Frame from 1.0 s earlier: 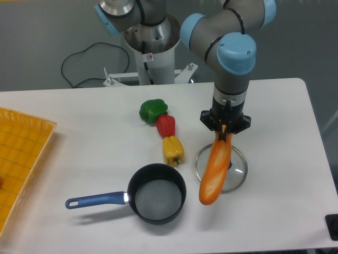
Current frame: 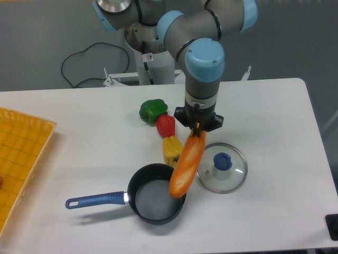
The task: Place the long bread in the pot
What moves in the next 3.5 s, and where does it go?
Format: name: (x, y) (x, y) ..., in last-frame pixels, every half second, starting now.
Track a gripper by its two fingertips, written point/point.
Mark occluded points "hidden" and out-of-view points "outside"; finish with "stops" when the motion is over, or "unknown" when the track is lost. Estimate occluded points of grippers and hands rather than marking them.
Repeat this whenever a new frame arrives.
long bread loaf: (191, 154) (176, 156) (169, 160) (165, 163) (163, 164) (162, 168) stops
gripper: (199, 134)/(194, 132) (183, 137)/(178, 136) (176, 144)/(171, 143) (171, 149)/(165, 148) (166, 152)/(159, 151) (168, 155)/(152, 151) (177, 153)/(148, 147) (196, 151)/(166, 145)

